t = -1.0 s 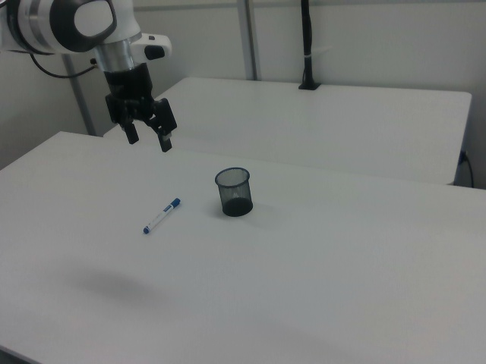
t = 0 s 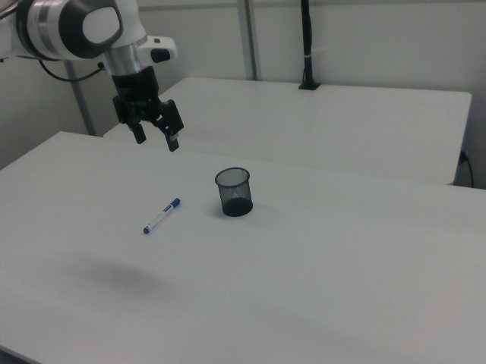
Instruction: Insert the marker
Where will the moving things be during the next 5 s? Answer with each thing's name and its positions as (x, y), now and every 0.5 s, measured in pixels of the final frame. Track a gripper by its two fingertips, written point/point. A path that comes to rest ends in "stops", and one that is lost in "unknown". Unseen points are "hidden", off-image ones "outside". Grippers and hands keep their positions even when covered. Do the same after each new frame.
blue and white marker: (162, 216) (162, 216) (162, 216) (162, 216) (162, 216) (162, 216) (172, 200) (192, 167) (208, 150) (219, 152) (229, 154)
gripper: (175, 149)/(145, 142) (180, 158)/(153, 151) (181, 176)/(158, 169) (185, 196)/(169, 191) (184, 203)/(171, 199) (181, 204)/(177, 202) (184, 197)/(179, 196) (205, 152)/(201, 151) (240, 125)/(236, 123) (250, 136)/(245, 134) (250, 137)/(246, 135)

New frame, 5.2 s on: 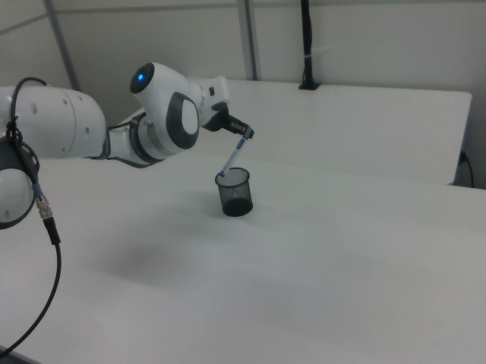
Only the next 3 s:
blue and white marker: (235, 155) (238, 157) (237, 169) (235, 185) stops
gripper: (252, 134)/(247, 132) (254, 137)/(250, 135) (257, 138)/(246, 134) (260, 128)/(237, 119) (222, 132)/(203, 123) (176, 137)/(151, 131) (166, 148)/(138, 143)

